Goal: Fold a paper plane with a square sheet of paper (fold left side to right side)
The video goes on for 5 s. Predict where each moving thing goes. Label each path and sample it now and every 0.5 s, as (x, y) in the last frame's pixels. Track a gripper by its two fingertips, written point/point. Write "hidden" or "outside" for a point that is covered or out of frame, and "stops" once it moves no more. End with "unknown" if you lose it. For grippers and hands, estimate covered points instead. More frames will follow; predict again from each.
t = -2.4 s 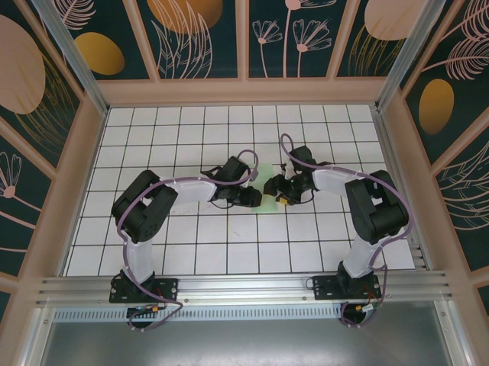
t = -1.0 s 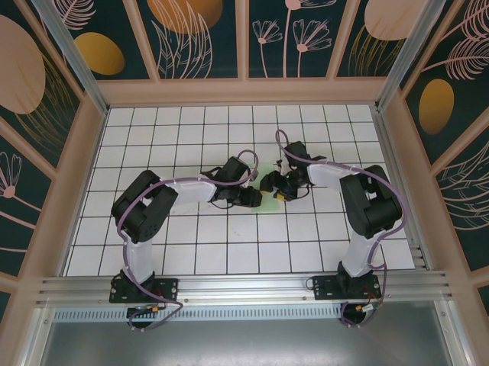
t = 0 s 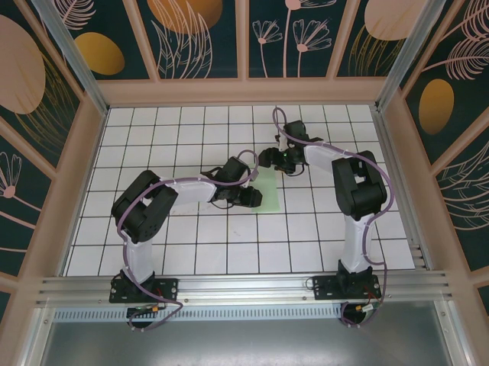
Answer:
robot's left gripper: (253, 201)/(260, 202) (253, 201)/(260, 202) (249, 195)/(261, 197) (244, 195)/(258, 201) (260, 198)/(276, 208) (264, 199)/(282, 211) (264, 201)/(272, 206) (268, 205)/(269, 205) (264, 201)/(264, 202) (265, 198)/(266, 198) (259, 198)/(260, 198)
robot's right gripper: (260, 164)/(275, 168) (261, 167)/(273, 171) (262, 170)/(273, 174) (265, 166)/(268, 168) (265, 168)/(266, 168) (265, 167)/(265, 168) (265, 168)/(265, 168) (262, 165)/(271, 170) (283, 158)/(293, 164) (272, 201)/(272, 201) (272, 207)/(272, 207)

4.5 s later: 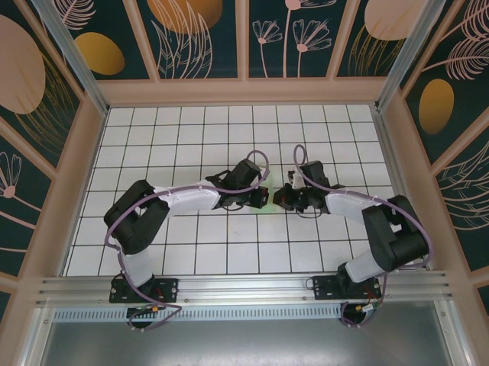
robot's left gripper: (265, 198)/(266, 198) (260, 198)/(260, 198) (253, 195)/(254, 195) (250, 196)/(251, 196) stops
robot's right gripper: (272, 201)/(273, 201) (272, 207)/(272, 207) (272, 207)/(272, 207) (271, 207)/(271, 207) (270, 207)/(271, 208) (270, 207)/(270, 208) (270, 207)/(270, 208) (270, 207)/(270, 208) (269, 193)/(270, 194) (256, 184)/(256, 184) (257, 186)/(258, 187)

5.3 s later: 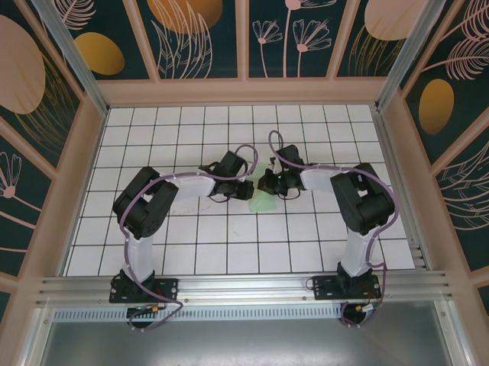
robot's left gripper: (250, 193)/(251, 194) (249, 193)/(252, 194) (244, 186)/(252, 188) (258, 204)/(265, 206) (257, 208)/(264, 209) (256, 210)/(262, 211) (249, 217)/(255, 219) (255, 197)/(261, 198) (255, 205)/(260, 205) stops
robot's right gripper: (259, 188)/(259, 188) (261, 190)/(261, 190) (261, 190)/(261, 190) (261, 190)/(261, 190) (261, 190)/(261, 190) (261, 190)/(261, 190) (261, 190)/(261, 190) (261, 190)/(261, 190) (262, 190)/(262, 190) (266, 190)/(267, 190) (261, 198)/(261, 198)

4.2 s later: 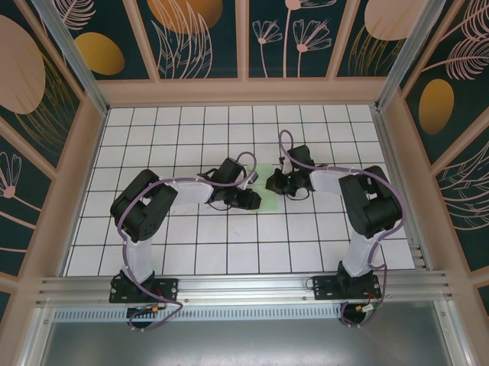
light green paper sheet: (261, 188) (262, 187) (262, 186) (263, 186) (263, 185) (263, 186) (262, 188) (262, 188) (261, 187) (261, 185) (266, 172)
robot's left gripper: (255, 205)/(260, 206) (255, 205)/(259, 206) (255, 205)/(259, 206) (256, 204)/(260, 205) (257, 203)/(261, 204) (257, 203)/(261, 204) (246, 188)/(257, 190) (249, 191)/(254, 191) (248, 189)/(250, 189) (247, 189)/(249, 189) (226, 160)/(247, 161)
robot's right gripper: (266, 187)/(267, 188) (262, 197)/(262, 197) (260, 197)/(261, 198) (264, 192)/(265, 192) (270, 185)/(271, 185) (277, 179)/(277, 179) (288, 172)/(300, 177) (282, 184)/(294, 190) (267, 186)/(277, 193) (261, 185)/(266, 190) (275, 164)/(275, 164)

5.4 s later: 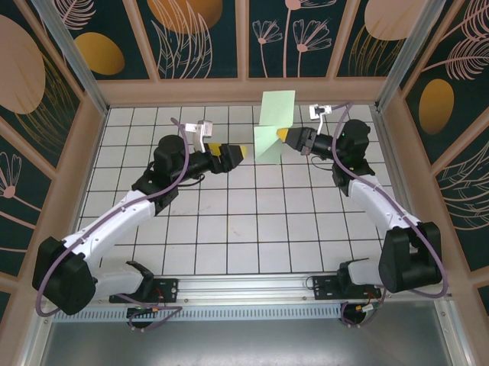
light green paper sheet: (274, 127) (266, 128) (259, 128) (252, 137) (243, 158) (235, 180) (241, 184) (245, 184) stops
robot's left gripper: (228, 147)/(244, 148) (246, 149)/(249, 151) (246, 149)/(247, 149) (240, 153)/(240, 153) (223, 182)/(224, 182) (233, 198)/(233, 198) (251, 182)/(266, 187) (210, 167)/(230, 163) (220, 178)/(232, 173) (224, 183)/(235, 178) (228, 187)/(238, 182)
robot's right gripper: (278, 132)/(279, 132) (262, 132)/(262, 132) (263, 131)/(264, 131) (283, 133)/(294, 135) (329, 161)/(347, 169) (328, 169)/(346, 177) (319, 173)/(335, 180) (270, 168)/(283, 173) (243, 159)/(255, 163) (245, 164)/(256, 167) (246, 164)/(257, 167)

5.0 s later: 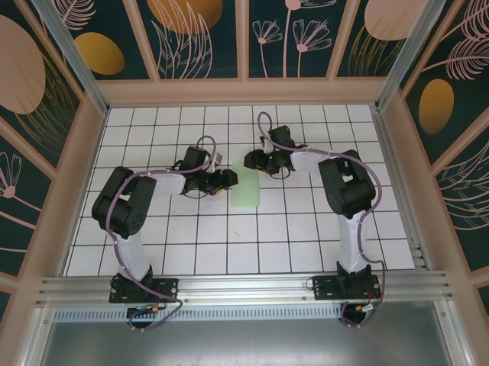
robot's left gripper: (228, 187)/(238, 182) (234, 186)/(243, 182) (238, 187)/(239, 186) (241, 188)/(241, 188) (241, 187)/(242, 187) (241, 187)/(242, 187) (241, 188)/(241, 188) (227, 184)/(235, 181) (238, 172)/(243, 170) (244, 178)/(248, 177) (244, 178)/(248, 177)
robot's right gripper: (246, 164)/(257, 167) (246, 164)/(257, 167) (246, 162)/(259, 165) (260, 173)/(277, 169) (243, 219)/(256, 202) (240, 207)/(247, 196) (244, 204)/(244, 204) (245, 208)/(245, 208) (243, 207)/(244, 207) (245, 203)/(245, 203) (252, 192)/(252, 192)

